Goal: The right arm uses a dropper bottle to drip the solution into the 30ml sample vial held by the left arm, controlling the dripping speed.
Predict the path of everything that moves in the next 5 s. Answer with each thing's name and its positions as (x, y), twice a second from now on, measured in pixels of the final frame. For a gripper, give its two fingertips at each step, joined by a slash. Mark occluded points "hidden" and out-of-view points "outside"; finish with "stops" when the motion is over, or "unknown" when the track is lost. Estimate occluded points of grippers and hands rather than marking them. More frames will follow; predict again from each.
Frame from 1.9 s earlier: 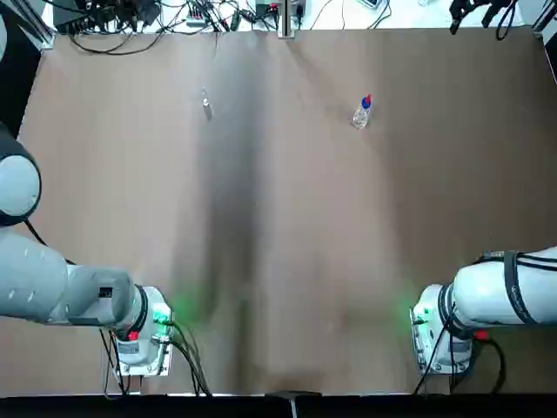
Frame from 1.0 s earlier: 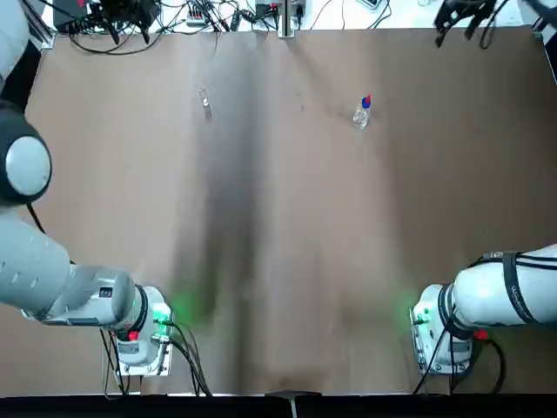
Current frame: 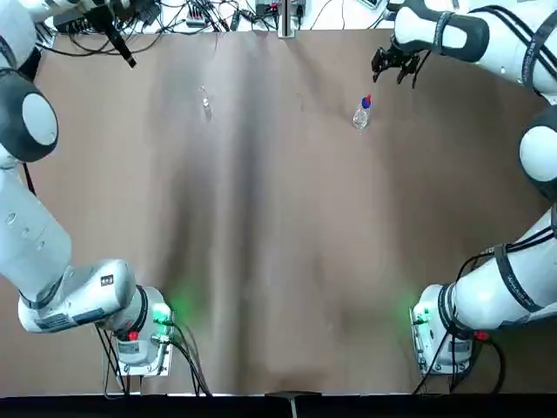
left gripper: (130, 62)/(133, 67) (142, 65)/(143, 53) (151, 74)/(152, 52) (158, 94)/(161, 71) (168, 107)/(173, 84) (182, 114)/(187, 90) (196, 120)/(202, 97) (201, 115)/(205, 91) (204, 109)/(206, 86) (208, 107)/(208, 88) (210, 105)/(210, 90)
right gripper: (374, 81)/(399, 83) (368, 92)/(386, 95) (364, 99)/(377, 102) (364, 99)/(374, 101) (364, 98)/(373, 101) stops

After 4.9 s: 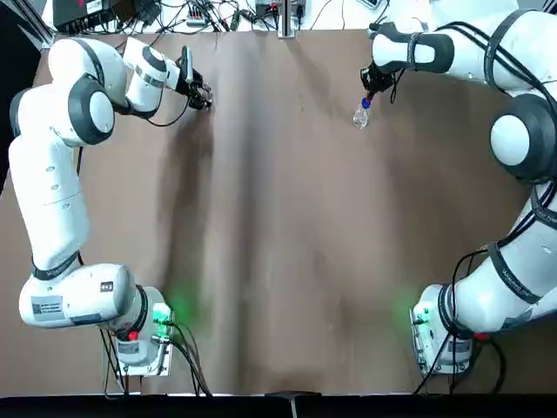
clear glass sample vial: (209, 97) (209, 96) (210, 96) (210, 96) (211, 94) (215, 87) (234, 84) (267, 90) (286, 96) (295, 100) (302, 101)
dropper with red bulb: (366, 102) (367, 100) (368, 99) (369, 97) (369, 96) (371, 91) (374, 88) (380, 84) (383, 76) (377, 73) (362, 68)
left gripper: (210, 105)/(210, 90) (211, 103)/(210, 90) (212, 100)/(211, 90) (212, 99)/(211, 91) (213, 98)/(212, 89) (218, 92)/(217, 83) (237, 89)/(238, 80) (269, 96)/(271, 86) (287, 103)/(288, 93) (297, 106)/(297, 97) (305, 108)/(303, 99)
right gripper: (366, 98)/(370, 99) (367, 97)/(371, 97) (369, 95)/(372, 96) (369, 93)/(372, 94) (369, 91)/(372, 92) (370, 87)/(374, 88) (373, 83)/(377, 84) (379, 79)/(384, 80) (383, 72)/(388, 73) (377, 68)/(382, 69) (362, 62)/(367, 63)

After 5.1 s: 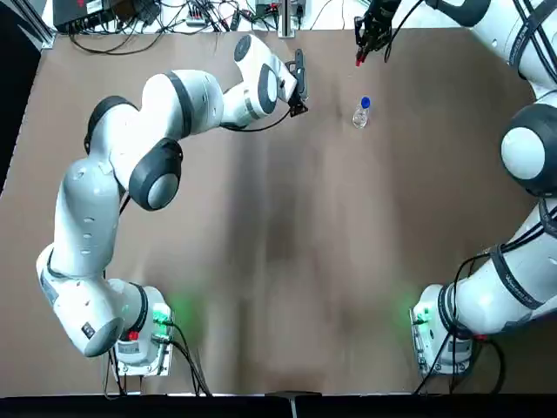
clear glass sample vial: (304, 101) (304, 101) (304, 101) (304, 101) (304, 101) (304, 101) (304, 101) (304, 101) (304, 101) (300, 98) (285, 90)
dropper with red bulb: (357, 66) (342, 64) (333, 66) (327, 70) (320, 75) (318, 77) (317, 78) (317, 78) (319, 79) (325, 73) (339, 67)
left gripper: (306, 109)/(305, 99) (306, 109)/(305, 99) (306, 109)/(305, 99) (306, 109)/(305, 99) (306, 109)/(305, 99) (306, 109)/(305, 99) (306, 109)/(305, 99) (306, 109)/(305, 99) (306, 109)/(305, 99) (303, 106)/(301, 96) (287, 95)/(287, 86)
right gripper: (357, 60)/(362, 62) (343, 57)/(348, 60) (334, 60)/(339, 62) (328, 65)/(333, 67) (322, 69)/(326, 71) (319, 71)/(324, 73) (318, 72)/(322, 75) (318, 73)/(322, 75) (321, 73)/(325, 75) (327, 67)/(331, 69) (340, 61)/(344, 63)

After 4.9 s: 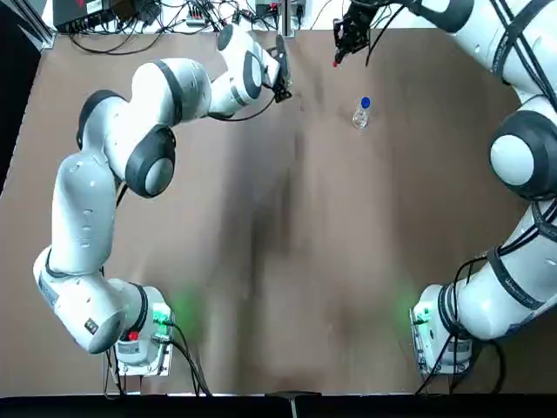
clear glass sample vial: (288, 91) (265, 89) (237, 87) (218, 89) (211, 93) (210, 95) (208, 95) stops
dropper with red bulb: (334, 67) (369, 67) (387, 66) (382, 70) (377, 75) (376, 77) (373, 82) (374, 79) stops
left gripper: (290, 96)/(290, 86) (266, 93)/(266, 84) (239, 92)/(239, 83) (220, 94)/(220, 86) (214, 99)/(213, 89) (213, 100)/(212, 90) (211, 100)/(210, 89) (205, 98)/(205, 79) (196, 83)/(195, 61) (189, 60)/(186, 39) (194, 46)/(191, 35)
right gripper: (335, 61)/(339, 63) (370, 60)/(375, 62) (388, 60)/(392, 61) (383, 64)/(387, 66) (377, 70)/(382, 71) (377, 72)/(381, 73) (373, 77)/(378, 77) (374, 74)/(378, 75) stops

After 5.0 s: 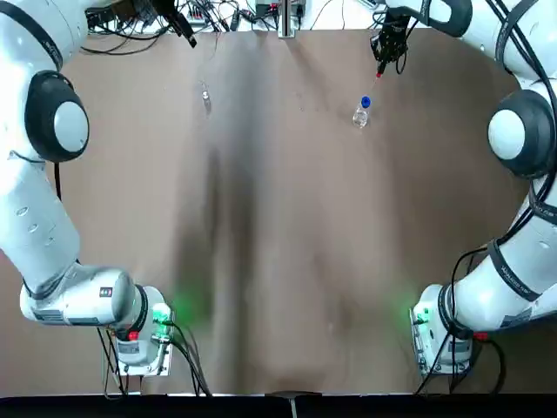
dropper with red bulb: (378, 77) (376, 78) (375, 78) (376, 77) (376, 77) (376, 79) (376, 81) (375, 82) (375, 83) (373, 85) (371, 90)
left gripper: (194, 46)/(191, 35) (180, 48)/(162, 43) (166, 44)/(137, 40) (158, 36)/(126, 32) (152, 29)/(119, 29) (141, 32)/(109, 33) stops
right gripper: (378, 72)/(382, 73) (377, 73)/(381, 74) (376, 73)/(380, 74) (376, 71)/(380, 73) (376, 71)/(380, 72) (377, 74)/(381, 75) (376, 75)/(381, 76) (375, 77)/(380, 78) (375, 79)/(379, 79) (374, 80)/(378, 81) (372, 82)/(378, 83)

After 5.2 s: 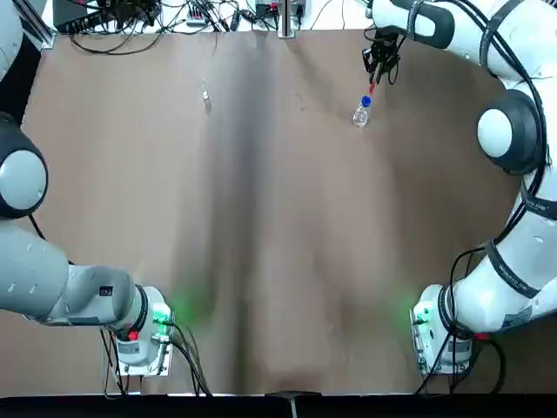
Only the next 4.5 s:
right gripper: (371, 83)/(378, 84) (367, 81)/(382, 82) (373, 68)/(394, 69) (388, 45)/(415, 46) (396, 38)/(425, 39) (404, 33)/(434, 35) (409, 30)/(438, 32) (410, 28)/(439, 31) (422, 17)/(453, 20) (440, 11)/(472, 11)

